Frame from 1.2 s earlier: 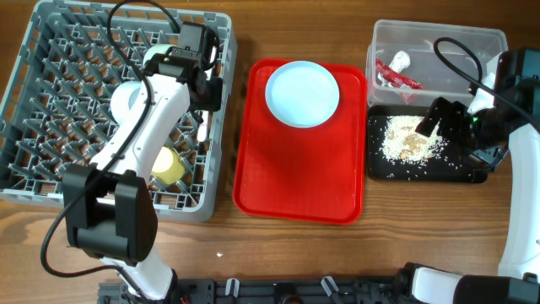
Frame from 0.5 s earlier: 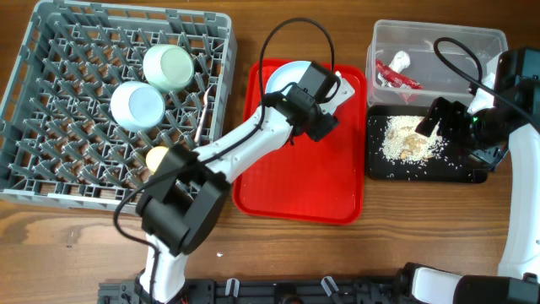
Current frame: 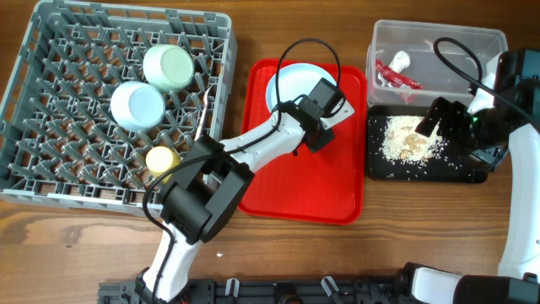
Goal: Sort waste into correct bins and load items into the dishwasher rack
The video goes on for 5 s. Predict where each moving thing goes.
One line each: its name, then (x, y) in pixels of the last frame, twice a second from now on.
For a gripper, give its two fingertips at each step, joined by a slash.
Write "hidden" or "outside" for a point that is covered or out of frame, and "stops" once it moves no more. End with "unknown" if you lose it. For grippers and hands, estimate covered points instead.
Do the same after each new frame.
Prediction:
light blue plate: (302, 96) (286, 99) (270, 69) (235, 61) (219, 60) (220, 57) (220, 54) (219, 52) stops
robot's left gripper: (316, 126)/(321, 133) (309, 124)/(309, 124) (308, 91)/(308, 91) (243, 58)/(243, 58) (222, 56)/(224, 55) (180, 61)/(217, 56) (153, 122)/(197, 112) (145, 166)/(191, 162) (143, 170)/(189, 166) stops
robot's right gripper: (418, 129)/(459, 154) (418, 129)/(459, 154) (418, 129)/(459, 154) (418, 129)/(459, 154) (418, 130)/(459, 154) (415, 118)/(456, 141) (372, 97)/(416, 104) (396, 156)/(446, 160) (395, 156)/(444, 161) (399, 151)/(448, 148) (380, 155)/(426, 150)

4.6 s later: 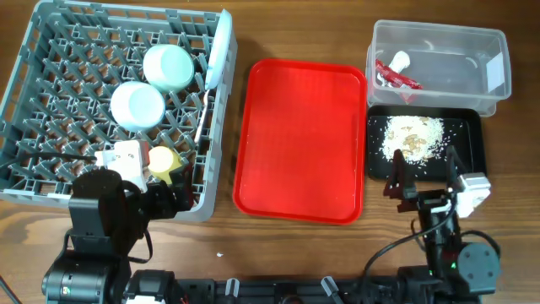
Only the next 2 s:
robot's left gripper: (143, 171)/(190, 167) (143, 171)/(190, 167) (143, 171)/(190, 167) (146, 167)/(191, 166) (152, 157)/(195, 160)
robot's right gripper: (398, 150)/(447, 146) (377, 157)/(423, 152) stops

